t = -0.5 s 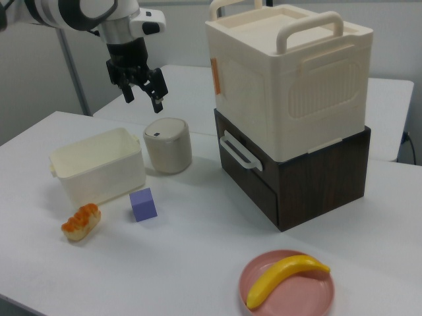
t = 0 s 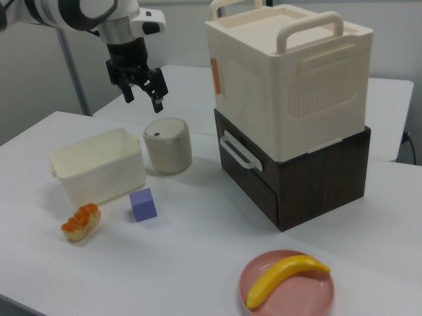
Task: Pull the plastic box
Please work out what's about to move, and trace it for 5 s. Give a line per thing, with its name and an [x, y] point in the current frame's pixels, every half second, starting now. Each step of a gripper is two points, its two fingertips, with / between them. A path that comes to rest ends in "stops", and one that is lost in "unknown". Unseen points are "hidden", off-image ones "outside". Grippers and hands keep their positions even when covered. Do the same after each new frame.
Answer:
gripper: [158, 111]/[132, 102] [159, 111]/[132, 102] [158, 112]/[131, 104] [156, 117]/[125, 112] [139, 121]/[103, 128] [114, 132]/[82, 143] [117, 148]/[88, 159] [117, 153]/[89, 165] [115, 161]/[88, 174] [121, 166]/[94, 179] [119, 170]/[91, 183]

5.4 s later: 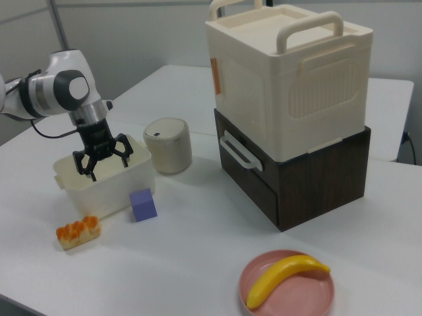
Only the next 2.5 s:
gripper: [126, 172]/[97, 185] [135, 176]/[106, 189] [126, 144]/[97, 153] [126, 122]/[103, 122] [143, 114]/[123, 105] [147, 114]/[124, 103]

